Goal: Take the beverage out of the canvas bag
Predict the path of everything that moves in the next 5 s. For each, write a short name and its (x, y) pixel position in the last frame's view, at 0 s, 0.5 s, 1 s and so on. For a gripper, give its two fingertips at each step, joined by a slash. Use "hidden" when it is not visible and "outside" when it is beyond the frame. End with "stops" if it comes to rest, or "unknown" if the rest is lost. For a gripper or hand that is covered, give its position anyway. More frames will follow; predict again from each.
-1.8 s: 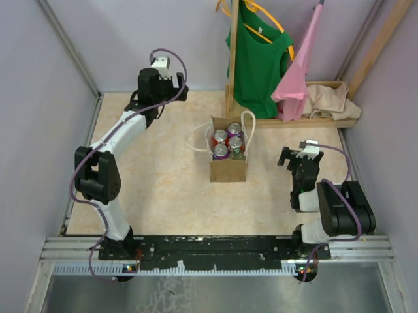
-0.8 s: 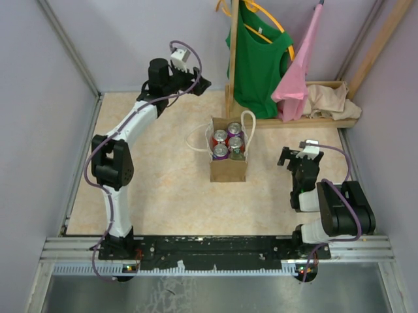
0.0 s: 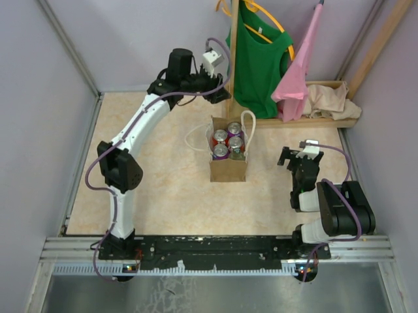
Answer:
purple soda can: (234, 133) (234, 133) (234, 133) (234, 133) (234, 133) (234, 133) (233, 132) (232, 132) (231, 131) (228, 129) (224, 120)
robot's left gripper: (223, 87)/(230, 96) (224, 107)/(229, 112) (227, 123)/(232, 127) (226, 123)/(237, 133) (229, 123)/(240, 134) (229, 124)/(240, 135) (229, 125)/(240, 135) (228, 126)/(239, 135) (226, 126)/(236, 134) (223, 123)/(232, 132) (222, 114)/(232, 123)

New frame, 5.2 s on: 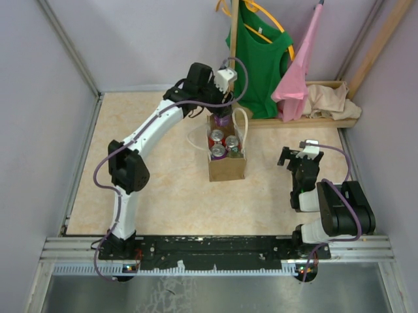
purple soda can: (223, 116) (205, 86) (173, 109) (177, 123) (180, 124) (180, 127) stops
robot's left gripper: (220, 101)/(231, 111) (198, 70)/(212, 79) (168, 96)/(182, 100) (171, 116)/(185, 118) (174, 115)/(187, 116) (175, 118)/(188, 120) (173, 117)/(191, 120) (174, 89)/(192, 95) (203, 94)/(208, 99) (211, 111)/(219, 120) (213, 120)/(220, 129)

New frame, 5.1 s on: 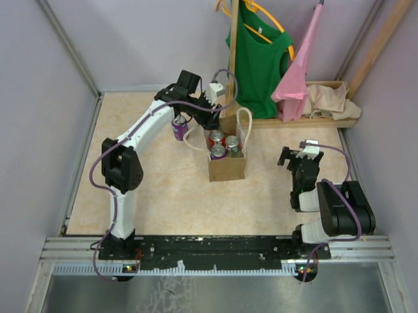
red cola can: (217, 140) (217, 140) (217, 140) (217, 140) (217, 140) (217, 139) (217, 133) (201, 105) (168, 101) (151, 129) (154, 126)
robot's left gripper: (213, 120)/(220, 129) (214, 124)/(222, 133) (216, 130)/(225, 141) (211, 130)/(222, 142) (211, 133)/(222, 144) (213, 135)/(221, 144) (214, 123)/(223, 133) (206, 92)/(218, 103) (146, 84)/(162, 89) (146, 124)/(161, 125) (145, 120)/(160, 119)

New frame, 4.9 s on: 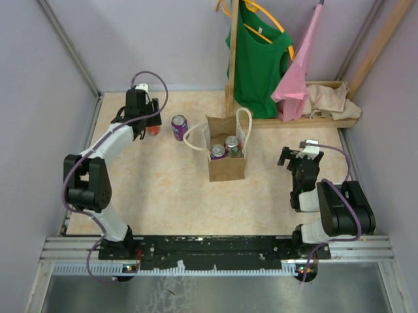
red cola can: (152, 125) (159, 128) stops
robot's left gripper: (144, 119)/(159, 118) (150, 124)/(164, 122) (152, 125)/(166, 123) (147, 121)/(167, 118) (168, 78)/(188, 86) (208, 100)/(221, 113) (221, 114)/(232, 127) (225, 123)/(234, 137) (222, 105)/(234, 120) (225, 117)/(235, 132) (227, 129)/(237, 143)

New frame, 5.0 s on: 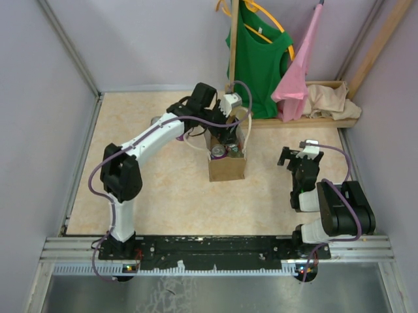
red cola can: (231, 145) (231, 145) (231, 145) (231, 145) (231, 145) (232, 136) (208, 100) (179, 96) (179, 135) (180, 148) (181, 147)
robot's left gripper: (227, 129)/(237, 142) (225, 133)/(236, 146) (224, 136)/(236, 148) (226, 138)/(237, 150) (229, 140)/(237, 149) (228, 131)/(236, 140) (208, 88)/(220, 97) (166, 86)/(182, 92) (174, 141)/(187, 145) stops

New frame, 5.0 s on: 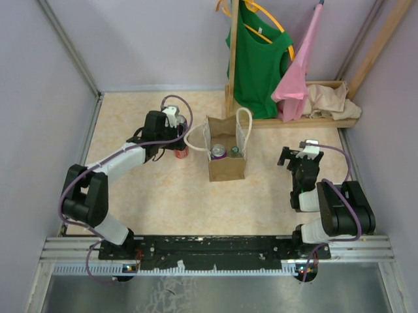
purple soda can: (218, 155) (218, 155) (218, 155) (218, 155) (218, 155) (218, 155) (218, 155) (218, 155) (218, 155) (220, 151) (229, 125)
robot's left gripper: (174, 140)/(188, 142) (175, 138)/(188, 140) (167, 132)/(187, 135) (187, 76)/(205, 89) (218, 116)/(229, 130) (215, 131)/(225, 145) (212, 141)/(221, 155) (215, 145)/(223, 159) (216, 151)/(222, 161) (217, 144)/(223, 154) (223, 112)/(232, 123)

